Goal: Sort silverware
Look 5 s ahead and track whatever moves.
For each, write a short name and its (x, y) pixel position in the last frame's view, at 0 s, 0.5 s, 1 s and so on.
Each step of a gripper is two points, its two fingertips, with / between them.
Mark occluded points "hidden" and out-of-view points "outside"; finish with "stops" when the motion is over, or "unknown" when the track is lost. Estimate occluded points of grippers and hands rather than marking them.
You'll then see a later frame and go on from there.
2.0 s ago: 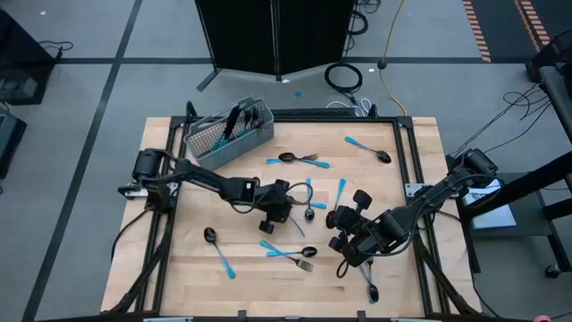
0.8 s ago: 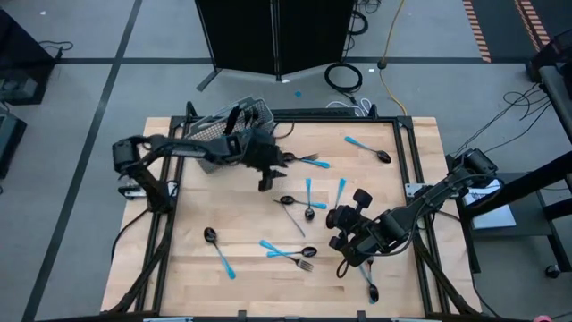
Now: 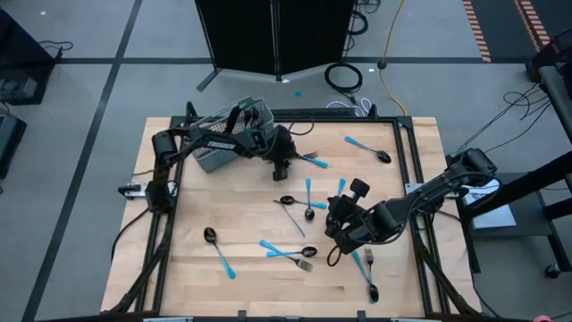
blue-handled fork: (292, 158) (292, 157) (292, 155) (292, 155) (292, 155) (291, 158) (279, 162) (261, 165) (260, 168) (284, 163) (291, 158)
blue-handled spoon: (303, 158) (302, 156) (302, 152) (301, 152) (301, 152) (300, 155) (298, 163) (277, 174) (286, 185) stops
robot's left gripper: (290, 156)/(291, 164) (291, 154)/(291, 161) (289, 155)/(290, 162) (290, 155)/(291, 162) (289, 157)/(290, 161) (287, 163)/(287, 163) (275, 162)/(275, 162) (256, 166)/(256, 166) (257, 168)/(257, 168) (285, 156)/(285, 156) (286, 175)/(286, 175)
robot's right gripper: (329, 198)/(329, 198) (329, 198)/(329, 198) (329, 198)/(329, 198) (329, 198)/(329, 198) (329, 200)/(329, 200) (329, 201)/(329, 201) (328, 201)/(328, 201) (329, 207)/(329, 207) (329, 208)/(329, 208) (331, 210)/(331, 210) (332, 222)/(332, 222)

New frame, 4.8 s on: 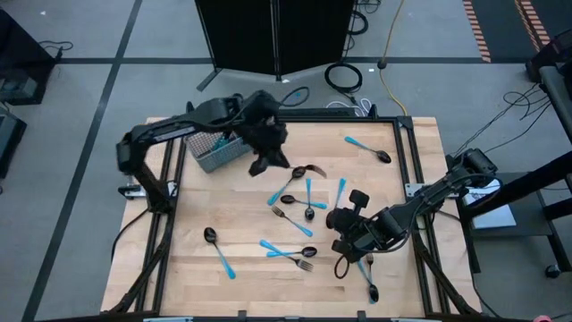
blue-handled fork: (300, 167) (277, 145) (255, 103) (249, 101) (245, 106) (246, 108) (245, 112) (242, 117) stops
robot's left gripper: (287, 166)/(287, 166) (273, 148)/(273, 148) (254, 107)/(254, 107) (245, 109)/(245, 109) (246, 114)/(246, 114) (244, 113)/(244, 113) (241, 111)/(241, 111) (241, 113)/(246, 117) (248, 126)/(252, 131) (240, 124)/(243, 129) (240, 123)/(244, 128)
robot's right gripper: (332, 216)/(332, 216) (328, 230)/(328, 230) (324, 229)/(324, 229) (325, 233)/(325, 233) (324, 230)/(324, 230) (324, 230)/(324, 230) (323, 228)/(323, 228) stops

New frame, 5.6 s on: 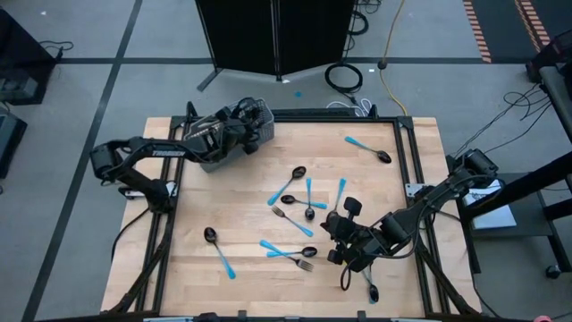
robot's left gripper: (245, 124)/(248, 129) (246, 127)/(246, 127) (238, 122)/(238, 122) (243, 112)/(243, 112) (250, 111)/(250, 111) (251, 114)/(251, 114) (242, 107)/(248, 111) (257, 161)/(258, 168) (258, 213)/(256, 221) (278, 247)/(275, 255) (293, 265)/(290, 272)
robot's right gripper: (321, 224)/(321, 224) (321, 224)/(321, 224) (321, 225)/(321, 225) (321, 224)/(321, 224) (321, 228)/(321, 228) (321, 228)/(321, 228) (321, 228)/(321, 228) (321, 228)/(321, 228) (319, 231)/(319, 231) (323, 240)/(323, 240) (323, 244)/(323, 244)

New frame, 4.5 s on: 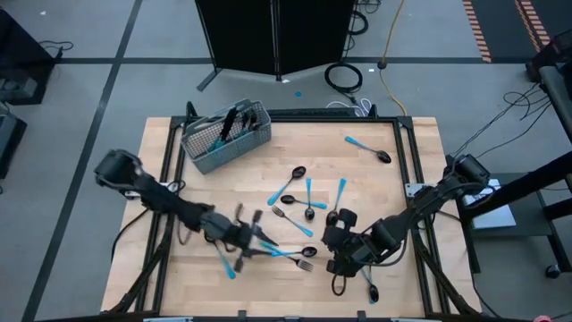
blue-handled fork: (286, 256) (286, 256) (286, 256) (286, 256) (286, 256) (286, 256) (286, 256) (282, 244) (259, 184) (241, 133) (242, 116)
blue-handled spoon: (292, 253) (292, 253) (292, 253) (292, 253) (292, 253) (292, 253) (292, 252) (290, 248) (286, 243) (282, 238) (282, 238)
robot's left gripper: (278, 247)/(275, 255) (293, 265)/(290, 272) (295, 268)/(292, 275) (293, 263)/(290, 270) (295, 258)/(292, 265) (294, 254)/(292, 261) (288, 256)/(286, 262) (287, 258)/(287, 258) (291, 225)/(291, 225) (246, 120)/(246, 120) (241, 101)/(241, 101)
robot's right gripper: (323, 240)/(323, 240) (323, 244)/(323, 244) (318, 242)/(318, 242) (312, 235)/(312, 235) (311, 228)/(311, 228) (311, 227)/(311, 227) (312, 225)/(312, 225) (335, 206)/(335, 206) (345, 204)/(345, 204) (344, 201)/(344, 201) (342, 199)/(342, 199)

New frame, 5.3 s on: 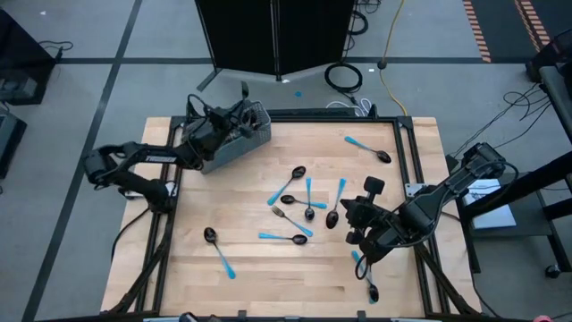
blue-handled fork: (242, 106) (243, 112) (243, 122) stops
robot's left gripper: (244, 103)/(244, 103) (242, 102)/(246, 104) (244, 102)/(249, 105) (273, 189)/(270, 195) (273, 231)/(270, 239) (289, 260)/(285, 267) stops
robot's right gripper: (341, 200)/(341, 200) (340, 201)/(340, 201) (340, 201)/(340, 201) (338, 206)/(338, 206) (336, 207)/(336, 207) (350, 249)/(350, 249) (371, 278)/(371, 278) (372, 271)/(375, 269) (372, 272)/(377, 268) (372, 268)/(375, 266) (371, 228)/(371, 228)

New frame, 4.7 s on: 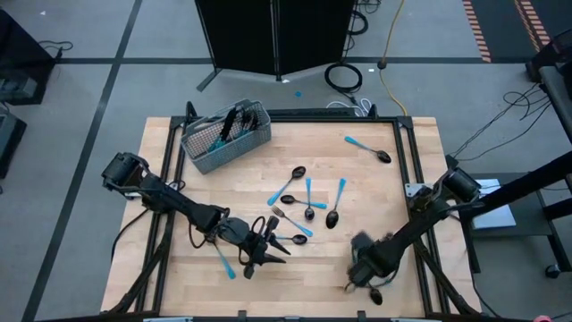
blue-handled fork: hidden hidden hidden (303, 264) (295, 259) (293, 259) (272, 208) (251, 158) (240, 125) (244, 118) (244, 123)
robot's left gripper: (290, 255)/(286, 262) (289, 267)/(284, 275) (292, 267)/(288, 275) (297, 258)/(293, 267) (298, 253)/(295, 261) (297, 255)/(296, 259) (297, 257)/(297, 257) (281, 197)/(281, 197) (249, 113)/(249, 113) (247, 108)/(247, 108) (243, 109)/(247, 111)
robot's right gripper: (372, 255)/(372, 255) (350, 230)/(350, 230) (312, 271)/(312, 271) (301, 265)/(301, 265) (292, 258)/(292, 258) (291, 257)/(291, 257) (291, 256)/(292, 251) (307, 242)/(309, 237) stops

